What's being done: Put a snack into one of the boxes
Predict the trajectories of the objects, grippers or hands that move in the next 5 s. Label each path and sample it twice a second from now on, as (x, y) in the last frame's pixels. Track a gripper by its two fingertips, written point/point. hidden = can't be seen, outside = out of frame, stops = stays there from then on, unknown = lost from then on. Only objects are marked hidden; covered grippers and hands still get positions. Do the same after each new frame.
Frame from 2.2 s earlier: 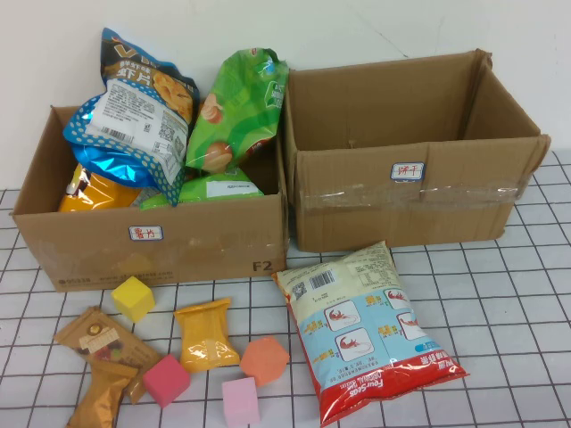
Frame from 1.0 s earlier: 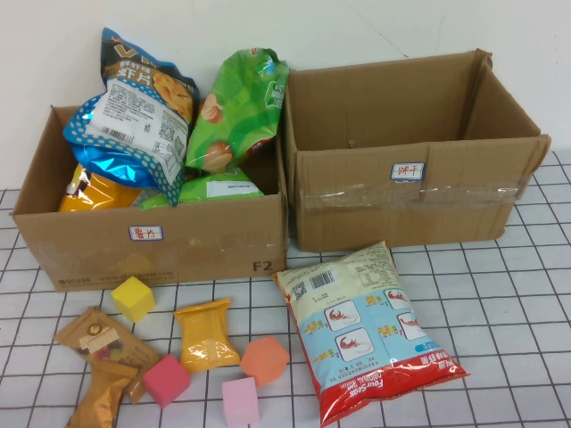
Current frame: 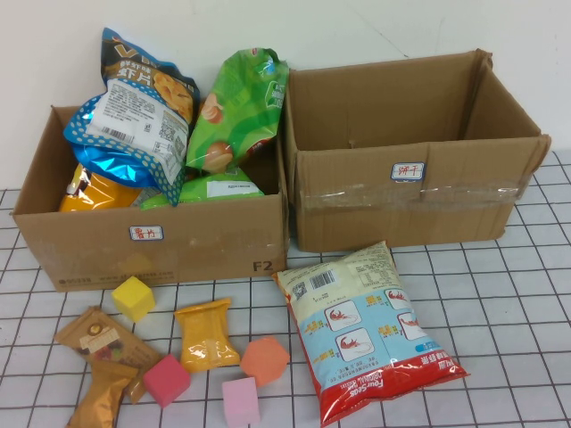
golden-brown snack packet: (101, 399) (101, 399) (101, 399) (101, 399) (101, 399) (100, 399) (100, 400) (199, 296) (280, 188) (350, 86) hidden
robot's left gripper: outside outside outside (29, 413)/(58, 415) (62, 392)/(115, 397) (83, 389)/(126, 394) (92, 398)/(119, 400) (204, 289)/(225, 288) (348, 35)/(377, 39) (332, 58)/(359, 61) (316, 52)/(361, 56)

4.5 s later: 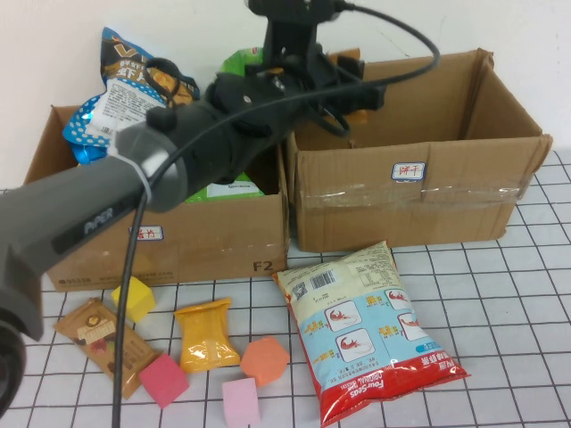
flat brown printed snack packet: (108, 346) (108, 346) (108, 346) (108, 346) (108, 346) (108, 346) (108, 346) (108, 346) (108, 346) (109, 348) (134, 326)
robot's left gripper: (332, 58)/(359, 61) (316, 52)/(361, 56) outside (159, 89)/(159, 89) (99, 307)/(99, 307) (89, 373)/(116, 366) (98, 373)/(159, 346) (85, 355)/(145, 329) (93, 363)/(150, 334) (89, 367)/(142, 346) (98, 375)/(139, 359)

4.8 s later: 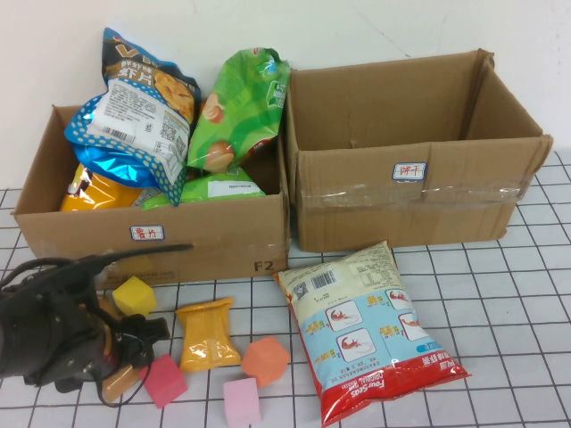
flat brown printed snack packet: (109, 349) (172, 293) (236, 237) (296, 159) (352, 49) hidden hidden hidden hidden hidden hidden
robot's left gripper: (97, 370)/(138, 354) (75, 373)/(120, 356) (165, 324)/(210, 322) (292, 146)/(337, 152) (333, 73)/(374, 75) (317, 76)/(364, 87) (304, 68)/(306, 69) (203, 200)/(203, 200) (197, 313)/(213, 315) (174, 338)/(230, 337) (187, 340)/(226, 338)

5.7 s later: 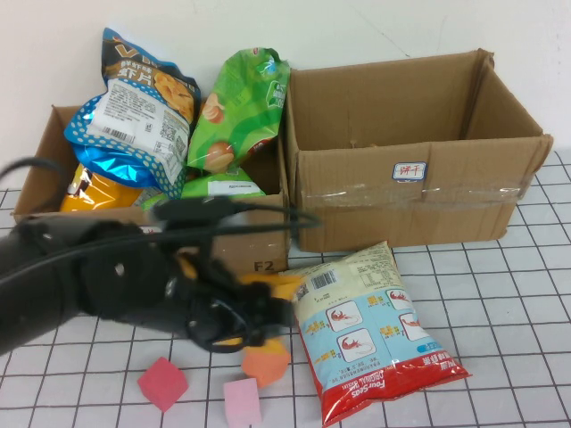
small yellow-orange snack packet: (260, 311) (315, 191) (370, 70) hidden hidden hidden hidden hidden hidden hidden hidden
Four Seas prawn cracker bag: (361, 330) (361, 330) (361, 330) (361, 330) (361, 330) (361, 330) (361, 330) (360, 330) (358, 329) (337, 338) (317, 228)
robot's left gripper: (238, 321)/(274, 322) (363, 94)/(401, 105) (344, 64)/(377, 78) (364, 83)/(400, 101) (291, 174)/(291, 174) (152, 325)/(152, 325) outside outside outside outside outside
robot's right gripper: outside outside outside outside outside (512, 399)/(536, 347) (442, 317)/(469, 288) (408, 360)/(432, 327) (399, 380)/(413, 357) (383, 384)/(384, 380) (365, 296)/(365, 291)

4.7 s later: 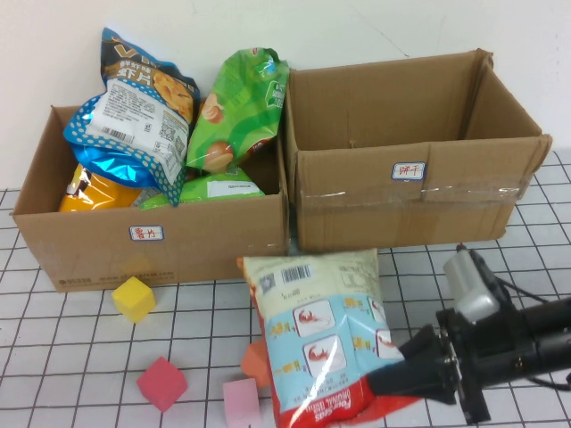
Four Seas prawn cracker bag: (328, 342) (292, 160) (201, 46) (160, 64) (145, 83) (142, 94) stops
blue dotted shrimp chip bag: (135, 119) (135, 119) (133, 121) (126, 135) (117, 150) (115, 156) stops
robot's left gripper: outside outside outside outside outside outside (33, 423)/(33, 423) outside outside outside (29, 347)/(29, 347)
robot's right gripper: (372, 384)/(372, 379) (343, 194)/(344, 189) (222, 94)/(225, 90) (183, 112)/(189, 106) (167, 147)/(189, 120) (185, 167)/(202, 135) (236, 114)/(243, 97) (412, 86)/(412, 85) (561, 89)/(562, 88) outside outside

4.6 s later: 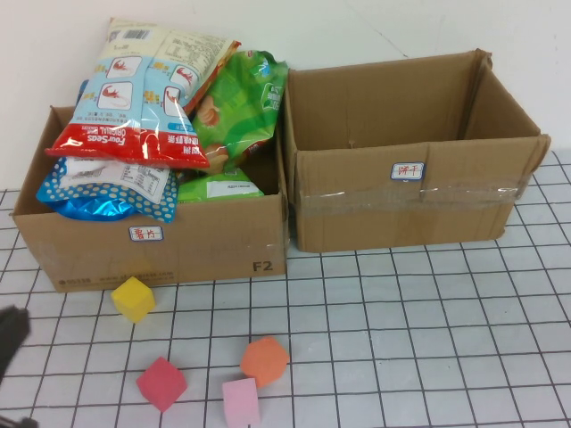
robot's left gripper: (11, 317)/(11, 317) (29, 347)/(29, 347) (30, 351)/(30, 351) outside outside outside outside stops

